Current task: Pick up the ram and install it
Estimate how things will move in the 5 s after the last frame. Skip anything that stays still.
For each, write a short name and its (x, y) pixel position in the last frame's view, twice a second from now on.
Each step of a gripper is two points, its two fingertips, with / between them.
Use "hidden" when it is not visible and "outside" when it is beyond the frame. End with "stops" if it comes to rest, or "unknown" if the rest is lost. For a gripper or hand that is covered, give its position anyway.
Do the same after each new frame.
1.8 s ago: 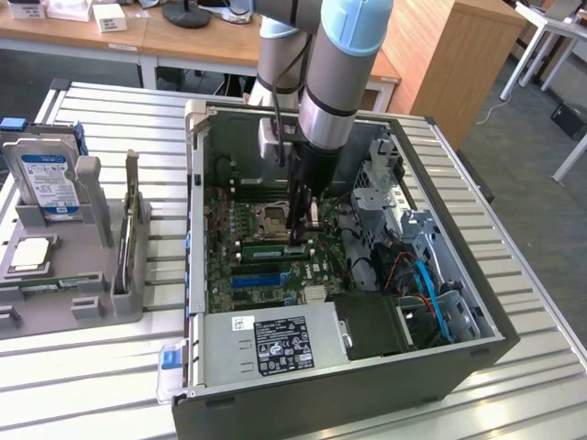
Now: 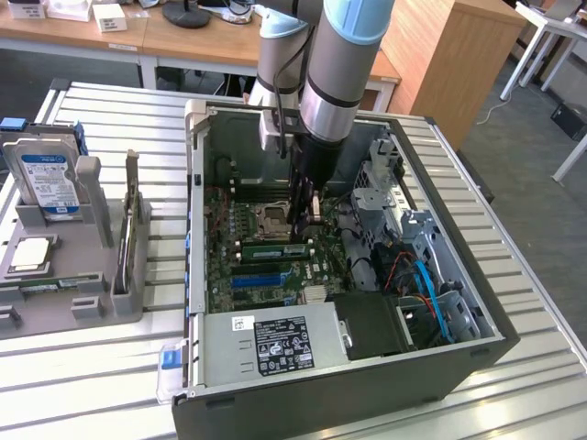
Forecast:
black robot gripper: (297, 238)/(296, 224) (297, 237)/(296, 226) (296, 236)/(296, 228) (295, 235)/(295, 230) (295, 235)/(295, 231) (295, 235)/(295, 231) (295, 235)/(295, 231) (300, 234)/(300, 231) (305, 234)/(305, 230) (311, 233)/(311, 229) (312, 233)/(312, 230)

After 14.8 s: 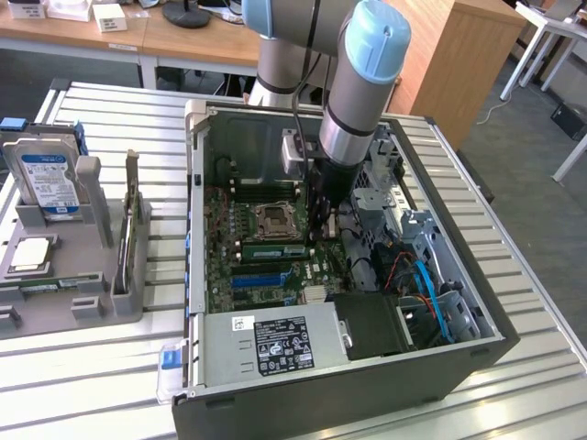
black robot gripper: (310, 247)/(310, 243) (310, 247)/(310, 244) (310, 246)/(310, 243) (311, 243)/(311, 240) (311, 240)/(311, 236) (312, 238)/(312, 234) (309, 238)/(309, 234) (302, 239)/(302, 235) (291, 239)/(291, 235) (284, 239)/(284, 236) (278, 240)/(278, 236)

